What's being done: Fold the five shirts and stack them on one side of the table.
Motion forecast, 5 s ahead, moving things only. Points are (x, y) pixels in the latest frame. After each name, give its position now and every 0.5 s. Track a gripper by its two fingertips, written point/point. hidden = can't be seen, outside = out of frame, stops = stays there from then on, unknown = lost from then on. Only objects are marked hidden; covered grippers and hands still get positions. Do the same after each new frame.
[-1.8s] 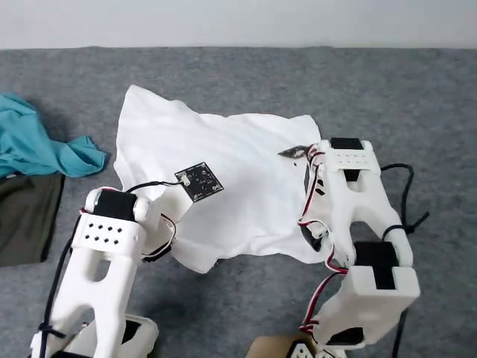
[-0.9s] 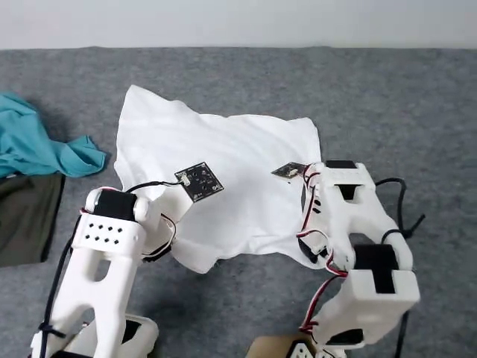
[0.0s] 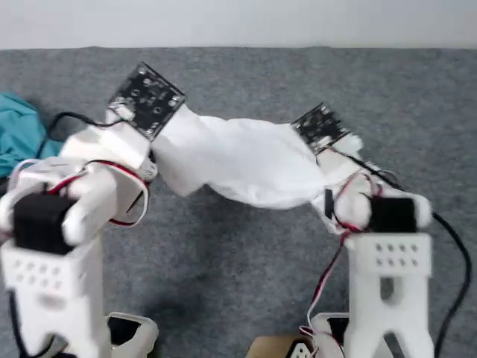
white printed T-shirt: (231, 158) (228, 162) (226, 179) (224, 200) (246, 192) (244, 188) (241, 180) (244, 190) (246, 206) (247, 219) (247, 221)
left gripper: (147, 142)/(153, 148) (85, 85)/(94, 92) (53, 88)/(63, 97) (30, 106)/(39, 116) (132, 86)/(135, 94) (143, 84)/(147, 92) (155, 62)/(159, 72) (155, 108)/(160, 113) (154, 167)/(159, 171) (156, 220)/(161, 222) (170, 243)/(174, 246)
right gripper: (326, 190)/(331, 194) (367, 142)/(371, 146) (390, 140)/(395, 145) (408, 150)/(414, 155) (373, 131)/(378, 135) (364, 112)/(369, 116) (359, 107)/(364, 111) (356, 138)/(360, 142) (354, 175)/(359, 179) (354, 206)/(358, 209) (356, 208)/(361, 212)

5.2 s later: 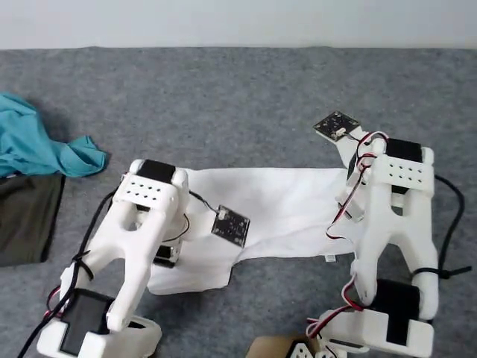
left gripper: (175, 253)/(180, 255) (165, 260)/(171, 265) (156, 224)/(158, 235) (151, 210)/(151, 225) (150, 209)/(151, 225) (150, 209)/(151, 225) (150, 209)/(151, 225) (149, 208)/(150, 223) (149, 207)/(147, 225) (89, 194)/(86, 213) (15, 177)/(12, 198)
right gripper: (357, 209)/(361, 213) (357, 209)/(361, 213) (355, 218)/(360, 222) (359, 225)/(364, 229) (360, 227)/(366, 232) (358, 221)/(369, 229) (351, 213)/(366, 223) (352, 201)/(366, 211) (340, 198)/(355, 209) (328, 191)/(343, 201) (317, 181)/(332, 191)

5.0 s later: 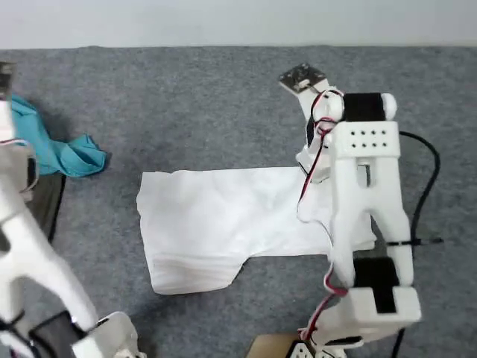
left gripper: (15, 177)/(12, 198) (11, 224)/(10, 242) (20, 254)/(28, 264) (25, 267)/(33, 274) (29, 280)/(38, 285) (27, 283)/(36, 288) stops
right gripper: (317, 181)/(332, 191) (285, 222)/(301, 229) (261, 243)/(278, 249) (240, 264)/(258, 268) (218, 286)/(238, 287) (210, 284)/(229, 285) (207, 281)/(226, 282) (211, 280)/(219, 281) (210, 255)/(215, 256) (211, 234)/(217, 236) (213, 219)/(222, 223)

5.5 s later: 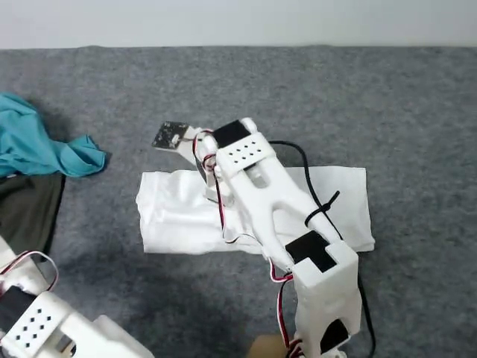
right gripper: (215, 204)/(226, 210) (195, 216)/(209, 219) (199, 243)/(213, 243) (207, 271)/(223, 268) (197, 271)/(214, 271) (199, 271)/(211, 272) (202, 271)/(208, 272) (208, 246)/(213, 247) (213, 218)/(218, 220) (216, 207)/(223, 210) (199, 213)/(210, 217)

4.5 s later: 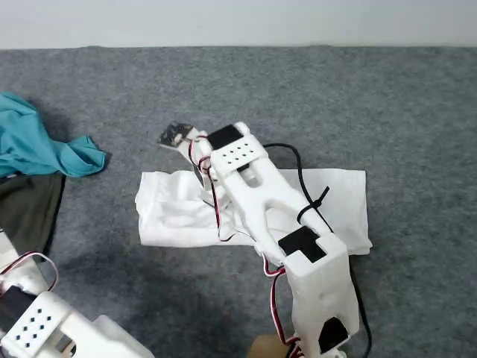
left gripper: (27, 283)/(36, 289) (27, 283)/(36, 289) (27, 283)/(36, 289) (27, 283)/(36, 289) (27, 283)/(36, 289) (27, 283)/(36, 289) (27, 283)/(36, 289) (27, 283)/(36, 289) (27, 283)/(36, 289) (29, 282)/(38, 287) (41, 276)/(48, 283)
right gripper: (216, 207)/(223, 210) (199, 213)/(210, 217) (194, 220)/(207, 224) (206, 229)/(217, 231) (217, 218)/(226, 222) (221, 229)/(228, 231) (240, 200)/(247, 203) (287, 194)/(294, 197) (335, 203)/(341, 208) (353, 201)/(358, 216) (354, 204)/(358, 223)

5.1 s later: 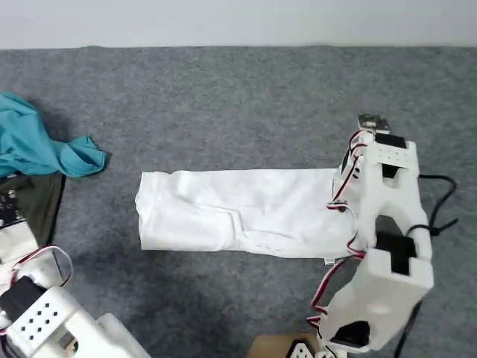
white printed T-shirt: (253, 211) (253, 211) (267, 212) (280, 212) (294, 213) (272, 211) (251, 210) (242, 208) (237, 209) stops
right gripper: (353, 204)/(358, 225) (355, 214)/(358, 222) (364, 210)/(367, 216) (373, 206)/(377, 211) (382, 201)/(386, 206) (315, 198)/(319, 202) (247, 195)/(251, 198) (213, 197)/(218, 200) (189, 208)/(197, 213) (206, 208)/(215, 214) (234, 206)/(243, 211)

